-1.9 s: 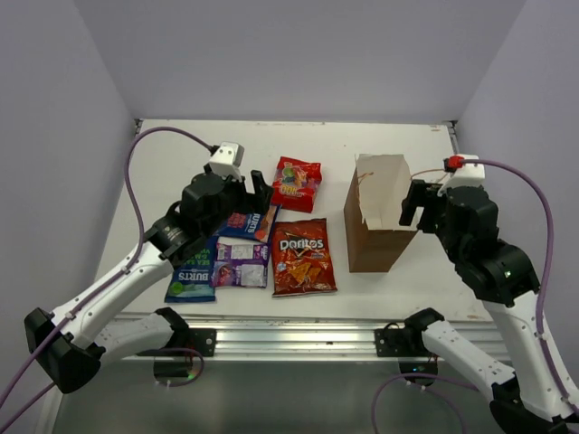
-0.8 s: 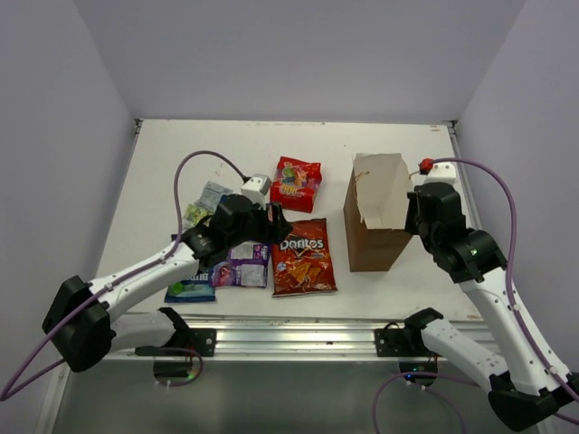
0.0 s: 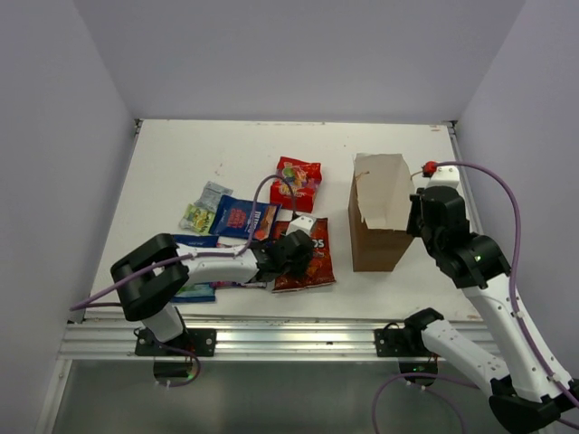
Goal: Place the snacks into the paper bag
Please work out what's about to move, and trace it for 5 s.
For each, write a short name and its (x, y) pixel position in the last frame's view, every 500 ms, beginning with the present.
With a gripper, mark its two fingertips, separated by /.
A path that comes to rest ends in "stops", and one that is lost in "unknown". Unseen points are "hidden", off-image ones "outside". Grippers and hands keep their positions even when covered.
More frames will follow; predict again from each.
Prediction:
red Doritos bag: (303, 255) (314, 233) (349, 166) (391, 150) (397, 179) (381, 194) (381, 202) (385, 208) stops
robot's left gripper: (293, 260)/(305, 264) (302, 254)/(302, 254) (332, 141)/(332, 141) (398, 138)/(398, 138) (380, 178)/(380, 178) (372, 182)/(372, 182) (372, 189)/(383, 189) (382, 134)/(402, 140) (245, 158)/(269, 157) (259, 173)/(281, 175) (281, 177)/(281, 177)

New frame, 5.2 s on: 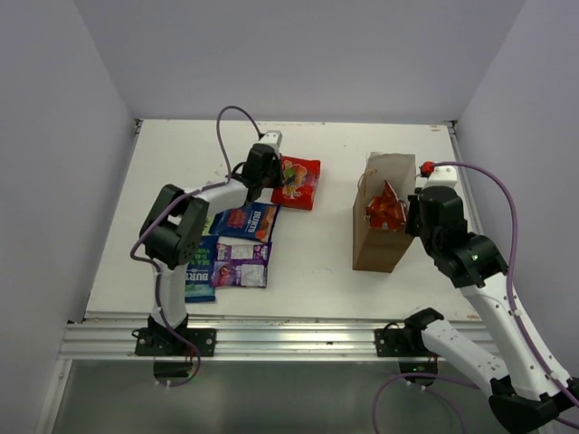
red fruit candy bag: (296, 183) (311, 134) (394, 135) (396, 155) (386, 183) (376, 207) stops
blue and orange Burts chips bag: (245, 220) (245, 220) (245, 220) (245, 220) (245, 220) (245, 220) (245, 220) (245, 219) (244, 215) (276, 186) (355, 154)
robot's left gripper: (282, 176)/(282, 176) (291, 133)/(291, 133) (371, 111)/(371, 111) (389, 137)/(389, 137) (389, 162)/(389, 162) (376, 158)/(389, 162) (226, 183)/(250, 180) (225, 216)/(252, 215) (245, 213)/(245, 213) (265, 169)/(265, 169) (364, 149)/(364, 149)

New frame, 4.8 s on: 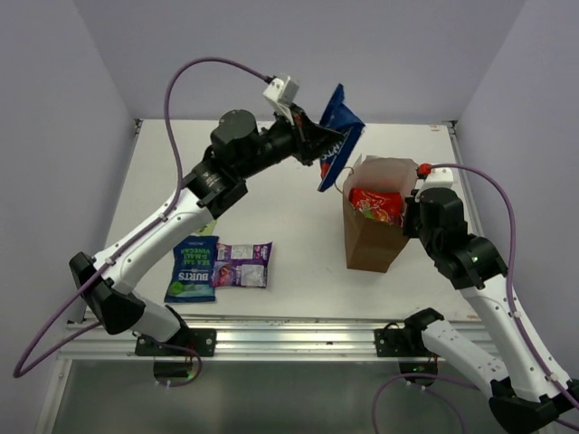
blue and orange Burts chips bag: (340, 137) (385, 188) (388, 194) (389, 196) (389, 196) (389, 196) (389, 196) (389, 196) (395, 209) stops
purple snack bag: (242, 265) (242, 265) (242, 265) (242, 265) (242, 265) (242, 265) (243, 260) (343, 137) (385, 209) (382, 198) (375, 200)
robot's left gripper: (340, 134)/(340, 134) (394, 187)/(394, 187) (397, 189)/(397, 189) (379, 160)/(396, 167) (271, 213)/(295, 213) (239, 255)/(263, 252) (257, 248)/(257, 248) (351, 122)/(351, 122) (392, 198)/(392, 198) (388, 186)/(388, 186) (377, 188)/(385, 191)

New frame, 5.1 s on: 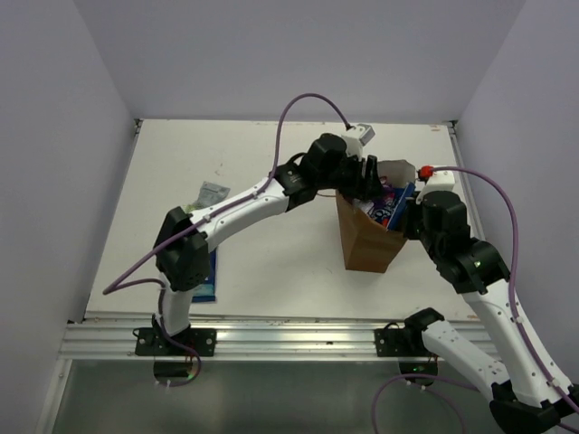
blue and green Burts chips bag: (193, 269) (193, 269) (193, 269) (192, 266) (197, 244) (268, 154) (372, 178) (381, 183) (385, 188) (384, 189) (370, 177)
robot's left gripper: (369, 185)/(385, 192) (254, 181)/(280, 174) (206, 260)/(226, 247) (191, 262)/(209, 248) (209, 243)/(209, 243) (286, 148)/(286, 148) (391, 189)/(391, 189) (400, 207)/(400, 207) (408, 190)/(408, 190) (390, 198)/(390, 198) (379, 179)/(379, 179)

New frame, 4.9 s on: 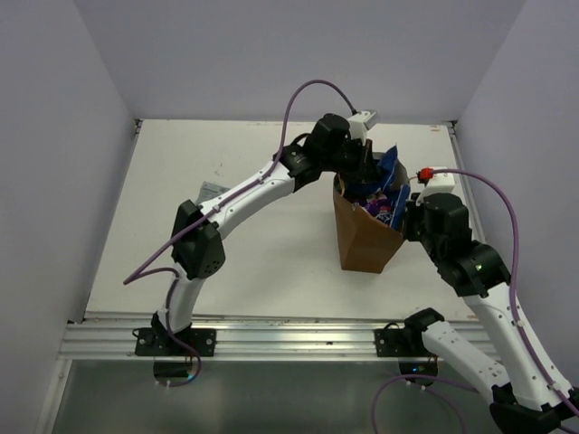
blue and green Burts chips bag: (371, 176) (365, 185) stops
small silver packet: (212, 196) (212, 196) (212, 196) hidden (212, 196) (210, 198) (210, 191) (318, 145) (372, 179) (378, 213) (372, 216)
robot's left gripper: (379, 178)/(379, 178) (365, 198)/(365, 198) (356, 157)/(377, 177) (207, 183)/(236, 178) (191, 203)/(219, 195) (196, 203)/(220, 197) (212, 190)/(213, 189) (324, 127)/(325, 128) (378, 191)/(380, 191) (358, 169)/(385, 185) (203, 222)/(233, 213)

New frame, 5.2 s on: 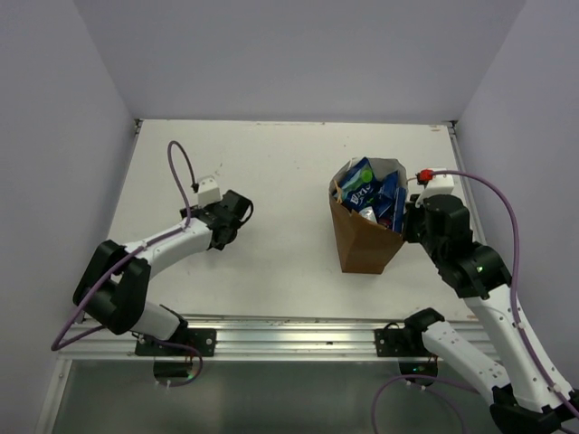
brown paper bag: (367, 215) (367, 215) (367, 215) (367, 215) (367, 215) (367, 215) (368, 215) (368, 215) (367, 215) (334, 204) (304, 193)
blue and orange Burts chips bag: (395, 211) (395, 211) (395, 211) (395, 211) (395, 211) (395, 211) (395, 210) (395, 209) (393, 208) (358, 200) (327, 192)
blue and green Burts chips bag: (365, 187) (365, 187) (365, 187) (365, 187) (365, 188) (365, 190) (366, 188) (368, 187) (369, 186) (338, 174) (308, 162)
small yellow-green packet: hidden hidden hidden hidden (334, 148) (388, 199) (379, 200) (370, 202) (365, 204) (334, 195) (306, 187)
robot's left gripper: (193, 231)/(221, 221) (182, 224)/(205, 213) (197, 218)/(197, 218) (214, 194)/(214, 194) (350, 149)/(350, 149) (383, 199)/(383, 199) (361, 179)/(389, 195) (325, 180)/(354, 192) (336, 192)/(336, 192) (320, 187)/(320, 187) (277, 160)/(277, 160)
robot's right gripper: (405, 216)/(405, 216) (405, 216)/(405, 216) (405, 216)/(405, 216) (405, 216)/(405, 216) (405, 216)/(405, 216) (405, 216)/(405, 216) (405, 216)/(405, 216) (405, 216)/(405, 216) (401, 215)/(402, 215) (379, 200)/(380, 200) (327, 189)/(328, 189)

